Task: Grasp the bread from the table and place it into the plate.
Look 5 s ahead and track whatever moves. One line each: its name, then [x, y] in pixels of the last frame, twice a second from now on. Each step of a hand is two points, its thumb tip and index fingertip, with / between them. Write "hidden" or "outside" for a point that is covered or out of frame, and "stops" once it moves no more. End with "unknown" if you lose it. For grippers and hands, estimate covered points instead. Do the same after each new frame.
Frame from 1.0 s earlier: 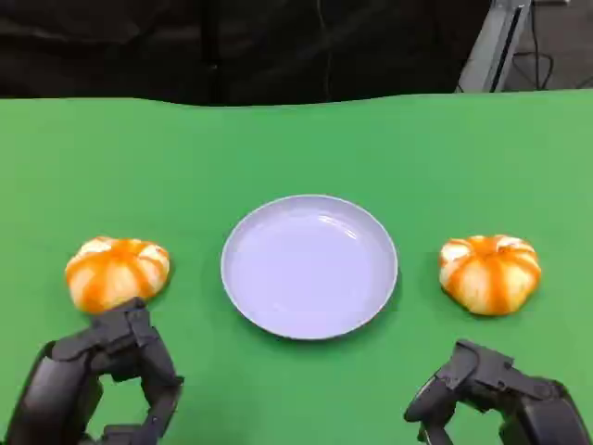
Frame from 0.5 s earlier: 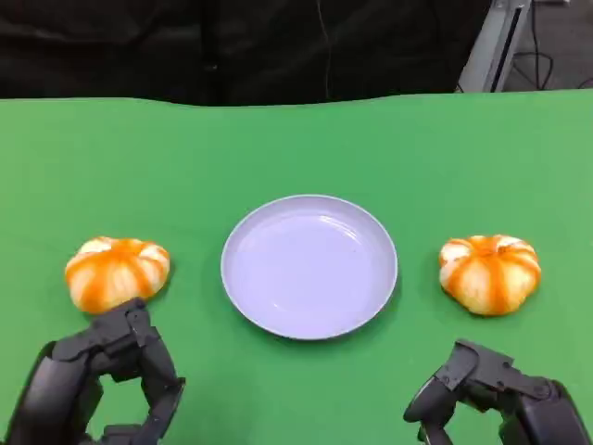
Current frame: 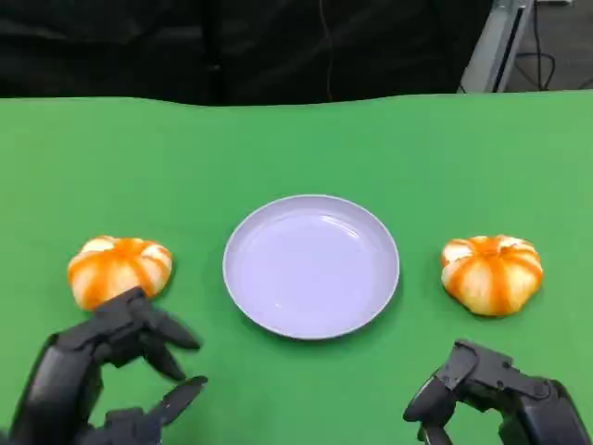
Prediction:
orange-striped bread roll: [118, 274] [118, 274] [118, 274] [118, 274] [124, 277] [172, 253] [231, 222] [285, 229] [299, 268] [304, 284] [304, 284]
left robot hand: [205, 379]/[199, 347] [183, 357]/[180, 246] [165, 312]/[152, 209] [157, 296]/[143, 230] [150, 293]/[151, 247] [190, 274]/[201, 228] [241, 250]/[259, 202] [295, 255]/[314, 203] [300, 267]/[326, 187] [283, 269]/[311, 176] [240, 296]/[249, 198]
right robot hand: [424, 424]/[408, 417] [423, 420]/[405, 413] [416, 425]/[396, 418] [413, 430]/[394, 423] [414, 432]/[395, 424] [413, 432]/[394, 425] [413, 432]/[393, 425] [409, 435]/[389, 427] stops

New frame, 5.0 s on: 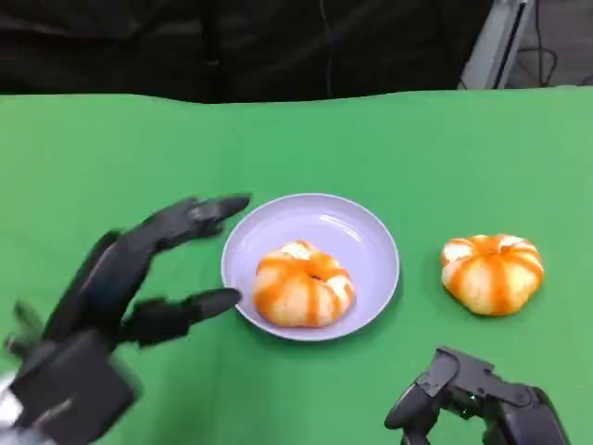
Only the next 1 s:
left robot hand: [240, 296]/[249, 198] [170, 362]/[184, 352] [193, 383]/[184, 394]
right robot hand: [408, 433]/[387, 425] [416, 428]/[397, 421] [422, 430]/[404, 424]

